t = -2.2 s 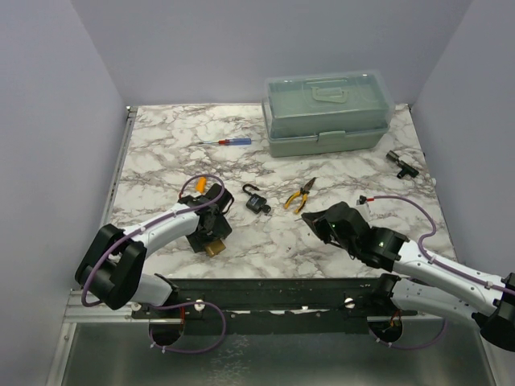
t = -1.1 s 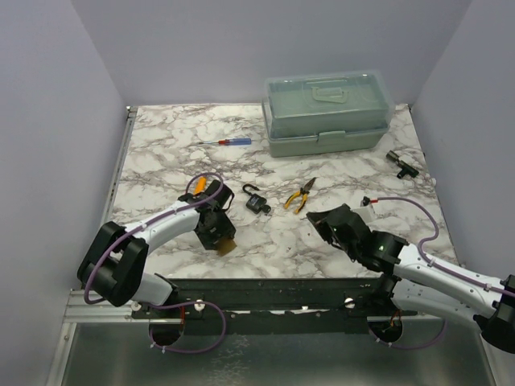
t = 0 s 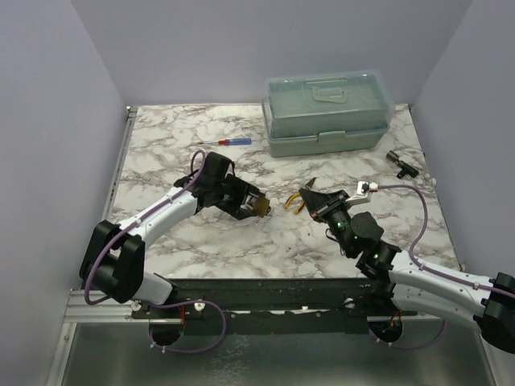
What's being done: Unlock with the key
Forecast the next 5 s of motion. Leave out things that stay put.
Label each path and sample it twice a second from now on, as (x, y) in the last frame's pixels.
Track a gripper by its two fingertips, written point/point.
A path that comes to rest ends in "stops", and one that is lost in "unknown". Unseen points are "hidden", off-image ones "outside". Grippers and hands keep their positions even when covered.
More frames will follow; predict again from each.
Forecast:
brass padlock: (257, 204) (262, 196) (266, 189) (267, 188) (268, 188) (268, 187) (267, 187) (266, 185) (265, 184) stops
small key: hidden (290, 188) (285, 190) (283, 191) (282, 191) (282, 190) (281, 189) (279, 187) (278, 186) stops
robot's left gripper: (257, 211)/(263, 196) (265, 202)/(269, 186) (269, 195)/(272, 178) (271, 193)/(273, 176) (271, 195)/(273, 178) (271, 195)/(273, 177) (271, 194)/(272, 176) (270, 193)/(271, 175) (269, 191)/(269, 174) stops
robot's right gripper: (302, 189)/(302, 189) (295, 186)/(295, 186) (290, 187)/(290, 187) (286, 189)/(286, 189) (285, 188)/(286, 188) (284, 187)/(284, 187) (284, 187)/(284, 187) (282, 185)/(282, 185) (279, 183)/(279, 183) (277, 184)/(277, 184) (274, 182)/(274, 182)

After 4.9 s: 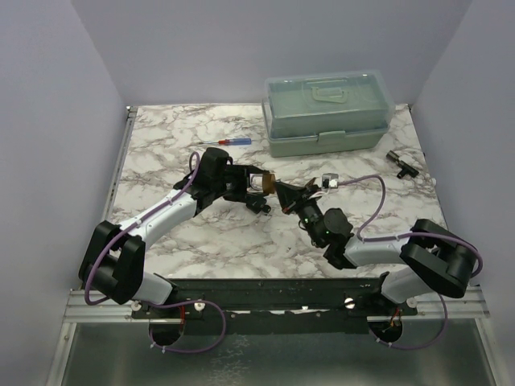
brass padlock: (263, 183) (262, 181) (252, 185) (246, 192) (245, 198) (246, 201) (246, 202) (246, 201) (248, 197) (250, 192) (252, 191)
small key: (276, 185) (274, 183) (264, 190) (259, 199) hidden hidden hidden hidden hidden (261, 200) (261, 201)
robot's left gripper: (268, 190)/(268, 173) (266, 188)/(265, 170) (255, 193)/(254, 176) (246, 197)/(250, 181) (240, 200)/(247, 186) (244, 204)/(252, 190) (245, 206)/(254, 192) (242, 204)/(252, 191) (246, 191)/(256, 179) (248, 192)/(258, 181) (249, 193)/(259, 182)
robot's right gripper: (275, 182)/(275, 182) (271, 180)/(272, 180) (266, 192)/(277, 189) (257, 205)/(271, 202) (256, 215)/(263, 213) (254, 216)/(260, 214) (254, 214)/(256, 213) (255, 212)/(255, 212) (258, 208)/(269, 205) (259, 208)/(267, 207) (258, 203)/(265, 202)

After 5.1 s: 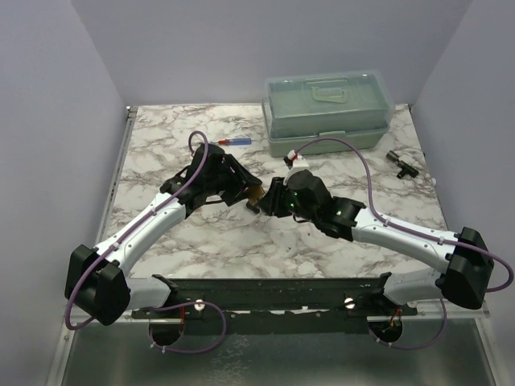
brass padlock: (252, 191) (253, 192) (252, 191) (251, 188) (250, 184) (251, 181) (252, 176) (252, 174) (252, 170) (252, 165) (252, 161)
small key: (262, 201) (261, 203) (258, 205) (257, 204) (256, 202) (257, 199) (257, 196) (257, 193) (257, 189) (257, 184) (257, 182)
robot's left gripper: (249, 193)/(260, 182) (250, 194)/(260, 182) (249, 192)/(260, 181) (249, 191)/(259, 180) (249, 188)/(259, 177) (249, 185)/(259, 175) (250, 183)/(260, 172) (250, 180)/(260, 170) (251, 176)/(260, 166) (251, 167)/(259, 158) (252, 166)/(260, 158)
robot's right gripper: (259, 202)/(265, 202) (259, 202)/(263, 202) (259, 201)/(259, 201) (258, 200)/(258, 200) (258, 196)/(258, 196) (260, 193)/(260, 193) (261, 191)/(261, 191) (261, 189)/(261, 189) (261, 184)/(261, 184) (260, 177)/(260, 177) (259, 178)/(259, 178)

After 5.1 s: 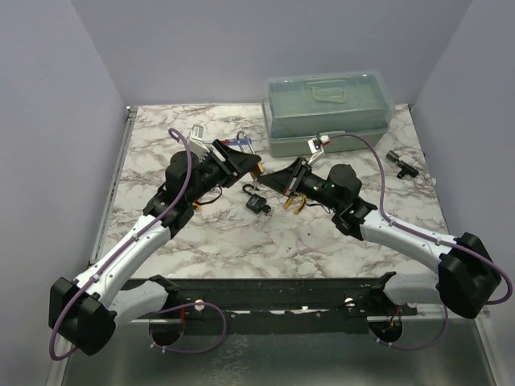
brass padlock: (252, 160) (253, 165) (253, 173) (253, 176) (253, 176) (252, 176) (254, 177) (258, 178) (262, 180) stops
small key: (257, 182) (258, 185) (260, 193) (259, 195) (259, 195) (259, 195) (262, 197) (271, 200) (279, 203) (282, 205) (282, 206)
robot's left gripper: (252, 166)/(260, 158) (252, 169)/(259, 160) (251, 180)/(259, 170) (250, 182)/(258, 171) (251, 182)/(259, 171) (250, 181)/(257, 170) (250, 184)/(257, 172) (239, 184)/(251, 168) (229, 188)/(244, 182) (237, 184)/(245, 182) (249, 179)/(251, 177)
robot's right gripper: (259, 178)/(259, 178) (260, 181)/(260, 181) (262, 189)/(268, 187) (261, 193)/(274, 186) (253, 187)/(266, 180) (248, 182)/(257, 179) (252, 183)/(254, 182) (261, 190)/(264, 189) (266, 186)/(269, 185) stops

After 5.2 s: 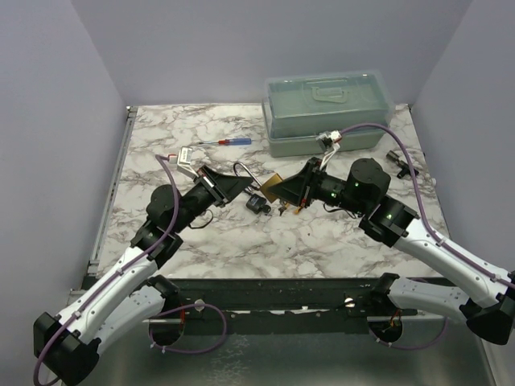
brass padlock: (264, 183) (257, 186) (252, 192) (253, 195) (239, 205) (222, 215) stops
small key: (282, 207) (275, 208) (268, 210) (265, 210) (250, 216) (234, 224) (234, 228) (236, 229) stops
robot's left gripper: (249, 178)/(250, 177) (240, 187)/(241, 186) (234, 198)/(239, 194) (219, 207)/(235, 199) (179, 199)/(205, 195) (172, 200)/(198, 196) stops
robot's right gripper: (269, 187)/(271, 186) (262, 189)/(265, 188) (258, 196)/(261, 195) (255, 198)/(258, 198) (244, 210)/(247, 210) (224, 215)/(226, 215) (223, 220)/(225, 220) (225, 220)/(228, 221) (224, 214)/(235, 217) (230, 198)/(246, 199) (258, 171)/(282, 169)

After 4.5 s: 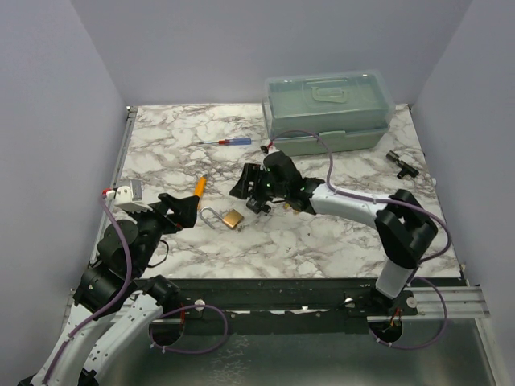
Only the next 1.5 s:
robot's right gripper: (231, 193)/(247, 194) (262, 173)/(286, 171) (290, 198)/(313, 201) (293, 207)/(316, 211)

